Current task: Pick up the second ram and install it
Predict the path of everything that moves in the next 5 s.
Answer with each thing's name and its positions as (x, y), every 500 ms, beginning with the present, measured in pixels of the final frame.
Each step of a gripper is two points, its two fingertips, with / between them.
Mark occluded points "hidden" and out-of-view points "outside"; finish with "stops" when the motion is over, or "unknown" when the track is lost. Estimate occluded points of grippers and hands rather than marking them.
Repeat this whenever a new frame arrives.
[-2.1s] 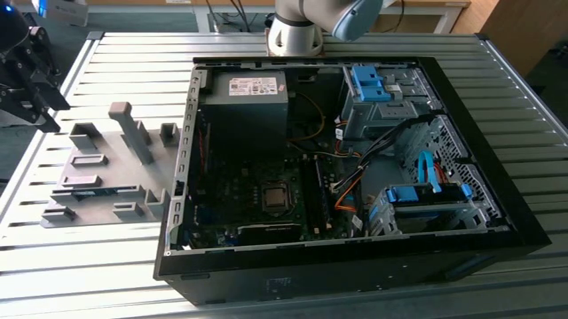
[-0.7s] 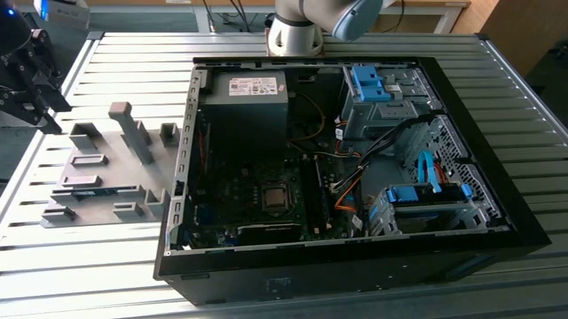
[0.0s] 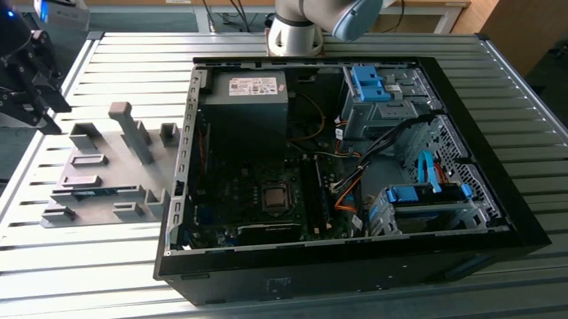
gripper: (65, 115)/(56, 136) (65, 116)/(56, 136) (66, 116)/(56, 136) (66, 118)/(57, 138) (67, 121)/(58, 142) (70, 126)/(61, 146) (71, 130)/(62, 151) (71, 136)/(62, 156) stops

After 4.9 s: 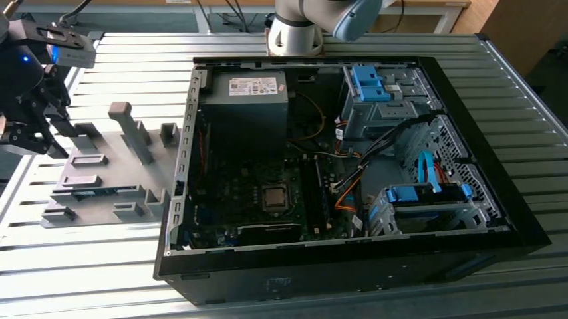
gripper: (72, 139)/(63, 159) (73, 140)/(64, 160) (75, 142)/(66, 162) (76, 144)/(68, 164) (76, 144)/(68, 164) (76, 145)/(68, 165) (76, 145)/(68, 165) (76, 145)/(68, 165) (76, 146)/(68, 166) (77, 149)/(69, 169) (79, 155)/(70, 174)

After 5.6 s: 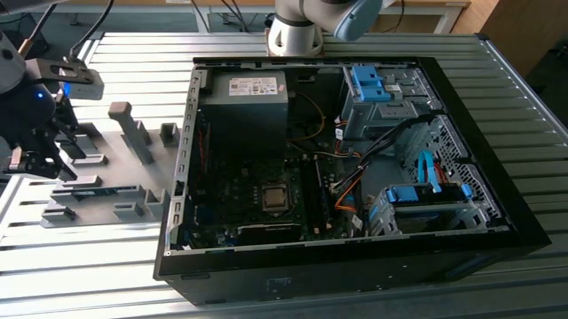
gripper: (80, 161)/(72, 181) (81, 164)/(74, 184) (82, 164)/(74, 184) (82, 164)/(74, 184) (83, 167)/(76, 187) (85, 171)/(78, 191) (88, 175)/(80, 195) (90, 177)/(83, 197) (92, 180)/(85, 199) (93, 185)/(88, 197) (93, 186)/(89, 198)

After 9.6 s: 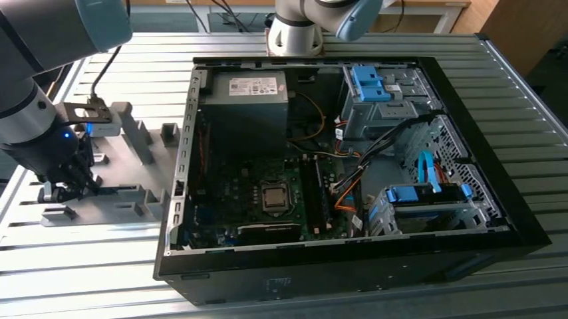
green RAM stick: (96, 192) (96, 192) (95, 191) (94, 189) (93, 187) (91, 185) stops
gripper: (94, 192)/(94, 194) (94, 192)/(94, 194) (93, 191)/(93, 193) (92, 190)/(91, 192) (90, 188)/(89, 190) (88, 186)/(87, 188) stops

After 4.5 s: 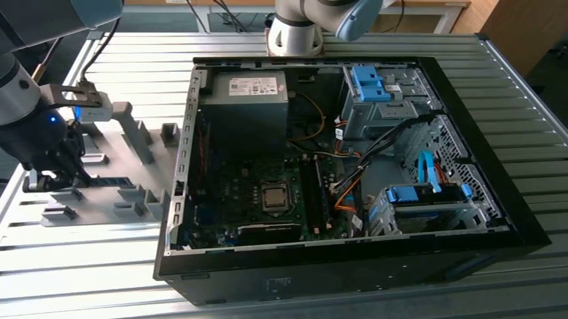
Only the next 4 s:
gripper: (86, 184)/(85, 186) (85, 184)/(84, 185) (85, 183)/(84, 185) (84, 182)/(83, 184) (83, 182)/(83, 184) (82, 181)/(82, 183) (80, 178)/(79, 180) stops

